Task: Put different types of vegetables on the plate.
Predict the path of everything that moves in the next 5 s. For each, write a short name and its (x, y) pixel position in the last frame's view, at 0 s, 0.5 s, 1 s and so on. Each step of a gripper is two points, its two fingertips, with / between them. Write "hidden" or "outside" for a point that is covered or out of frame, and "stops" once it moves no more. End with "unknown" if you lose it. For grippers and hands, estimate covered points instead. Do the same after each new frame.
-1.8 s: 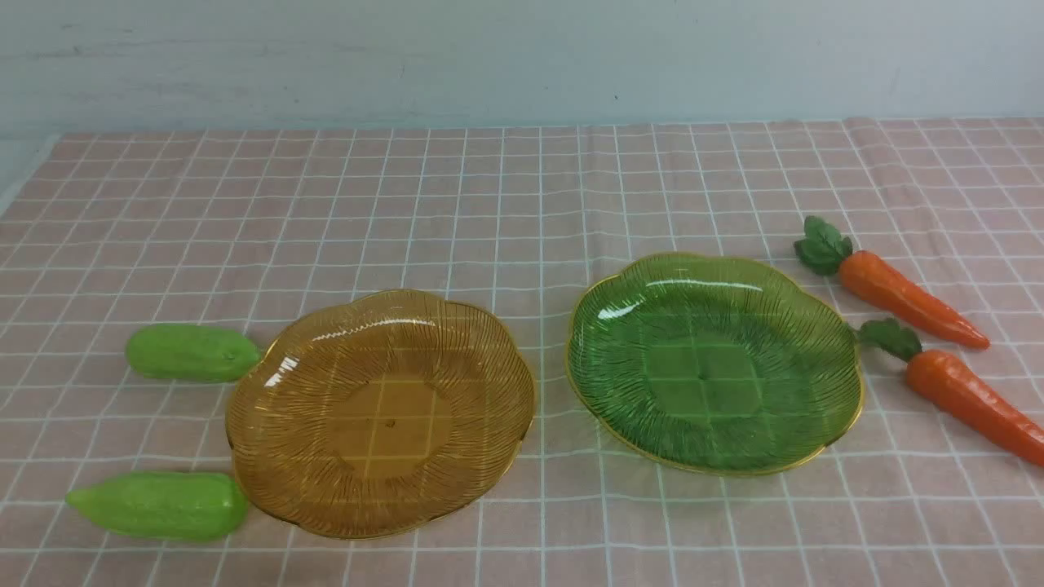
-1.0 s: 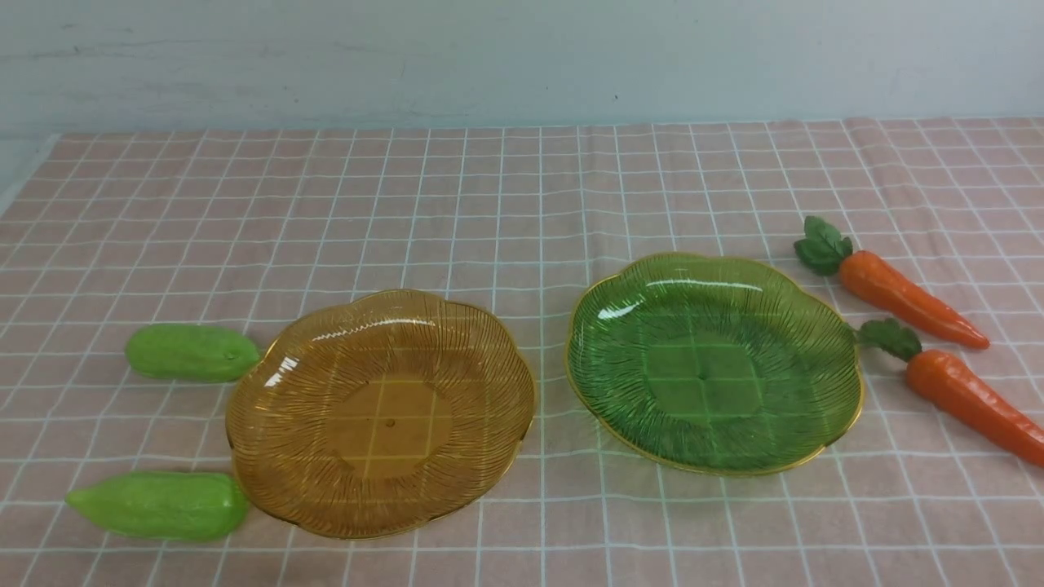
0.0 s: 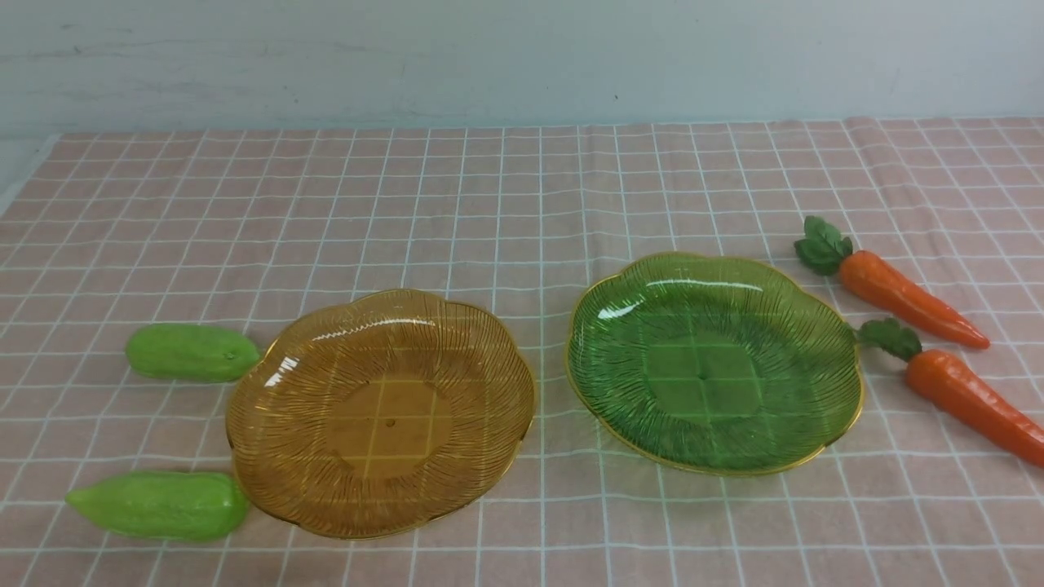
orange carrot with leaves: (966, 393) (966, 393) (966, 393) (966, 393) (830, 369) (693, 346) (666, 389) stops
orange carrot with leaves: (889, 285) (889, 285) (889, 285) (889, 285) (898, 280) (907, 276) (907, 276) (910, 278) (793, 224) (703, 337) (690, 367)
robot's left gripper: outside outside outside outside outside outside outside outside (48, 526)/(48, 526) (110, 475)/(132, 466) (55, 515)/(142, 441)
robot's right gripper: outside outside (1038, 414)/outside (983, 425)/outside (989, 384)/(1018, 374) (725, 333)/(772, 315) (903, 265)/(947, 250) (896, 302)/(947, 277) (833, 210)/(860, 207) (676, 344)/(735, 324) (667, 346)/(735, 324)

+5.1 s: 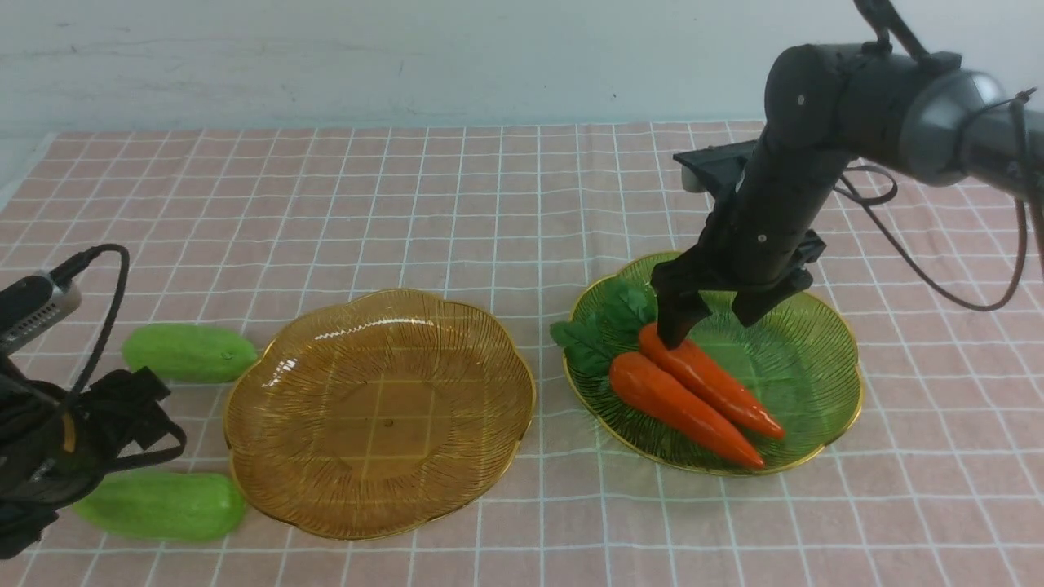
pointed green gourd: (162, 505) (230, 448) (298, 390) (371, 365) (414, 381) stops
rounded green gourd: (191, 352) (191, 352) (191, 352) (191, 352) (191, 352) (188, 350) (213, 344) (288, 340) (328, 366) (333, 385) (326, 388)
robot's left gripper: (85, 510)/(163, 435) (138, 504)/(175, 476) (265, 299)/(308, 289) (357, 338)/(431, 325) (97, 328)/(178, 287) (171, 366)/(209, 322) (192, 374)/(222, 338) (253, 286)/(288, 277) (282, 342)/(347, 349) (296, 266)/(328, 268) (312, 267)/(312, 267)
robot's right gripper: (667, 346)/(735, 325) (666, 337)/(720, 323) (733, 183)/(736, 183) (744, 169)/(744, 169) (746, 169)/(746, 169) (745, 169)/(745, 169) (745, 170)/(745, 169) (754, 155)/(754, 155) outside outside outside

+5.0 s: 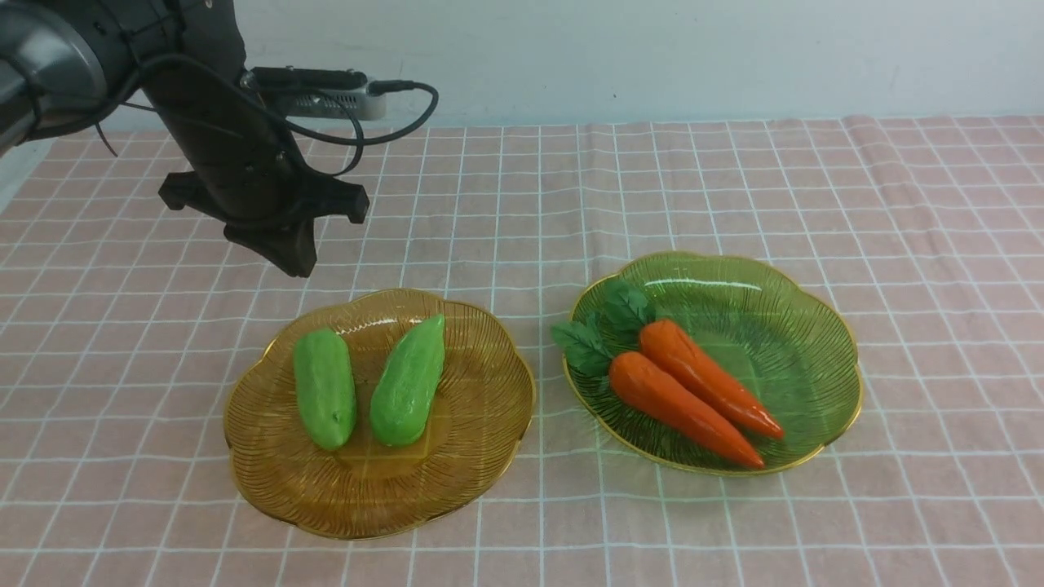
robot's left gripper: (312, 267)/(312, 267) (306, 251)/(306, 251) (275, 172)/(275, 172) (154, 283)/(154, 283) (140, 496)/(140, 496) (128, 521)/(128, 521) (120, 535)/(120, 535) outside outside outside outside

